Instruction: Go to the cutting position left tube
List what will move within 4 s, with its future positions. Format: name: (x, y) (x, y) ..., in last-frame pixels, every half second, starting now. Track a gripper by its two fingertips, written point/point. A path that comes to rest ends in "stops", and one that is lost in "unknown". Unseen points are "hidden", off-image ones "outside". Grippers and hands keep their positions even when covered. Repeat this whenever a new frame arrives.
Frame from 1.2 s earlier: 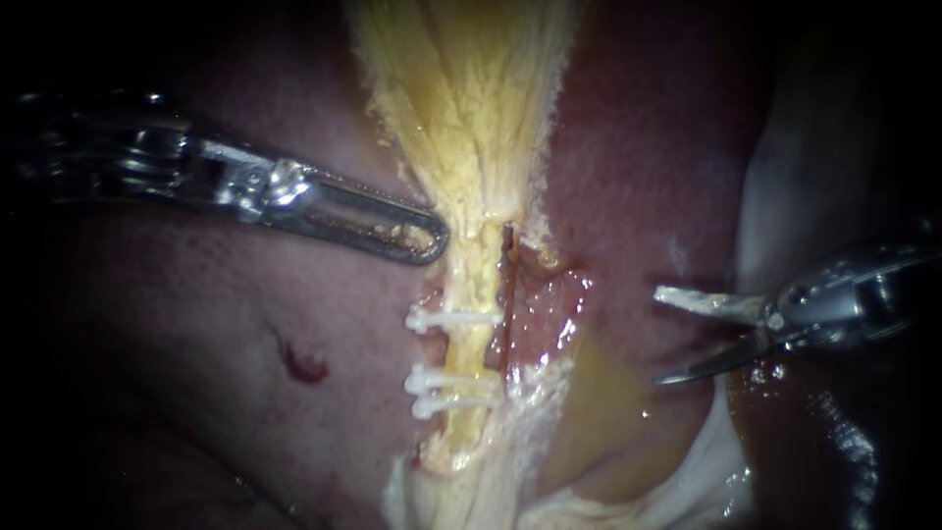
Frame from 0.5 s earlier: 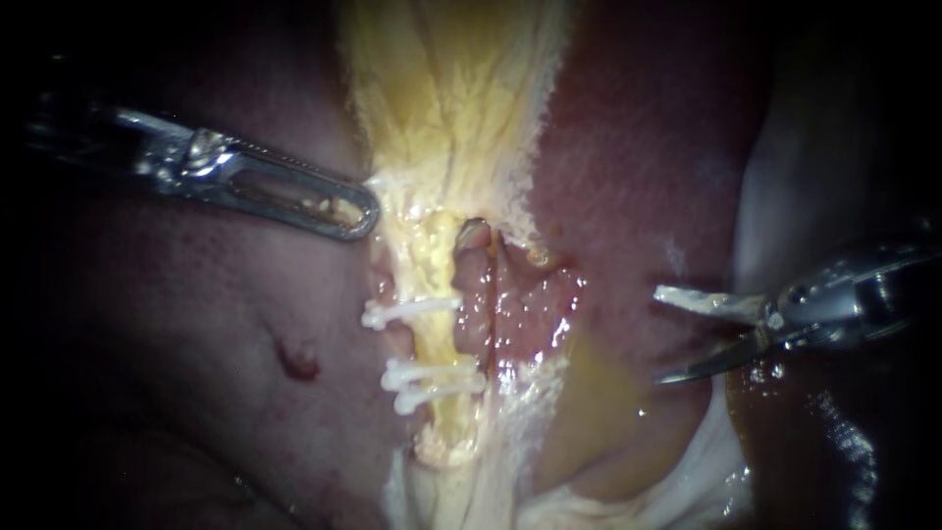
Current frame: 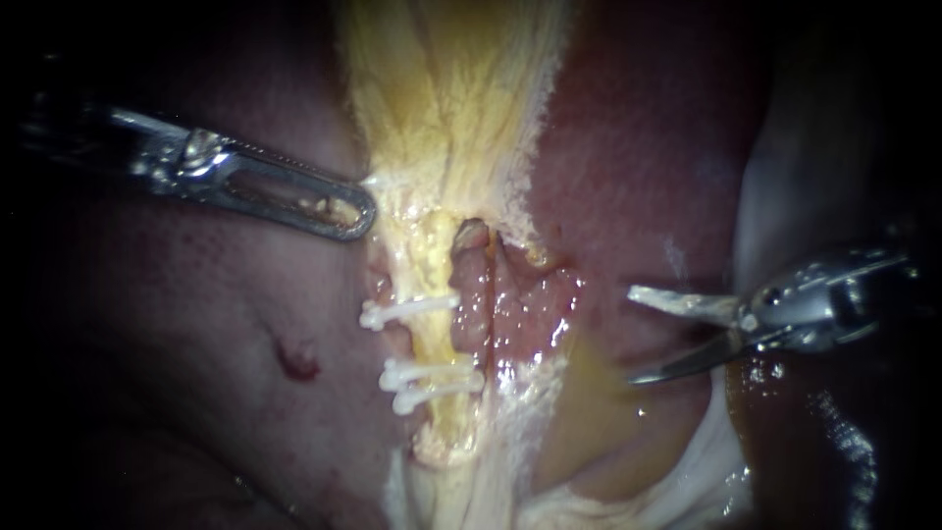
yellow duct with white clips: (431, 337) (431, 337) (432, 338) (433, 339) (434, 340) (432, 342) (426, 344) (419, 348) (417, 350)
right gripper: (629, 291)/(626, 383) (535, 309)/(533, 395) (476, 316)/(472, 396) (458, 318)/(450, 395) (450, 324)/(438, 399) (408, 335)/(395, 409) (361, 335)/(363, 408) (334, 341)/(345, 415) (328, 346)/(341, 424)

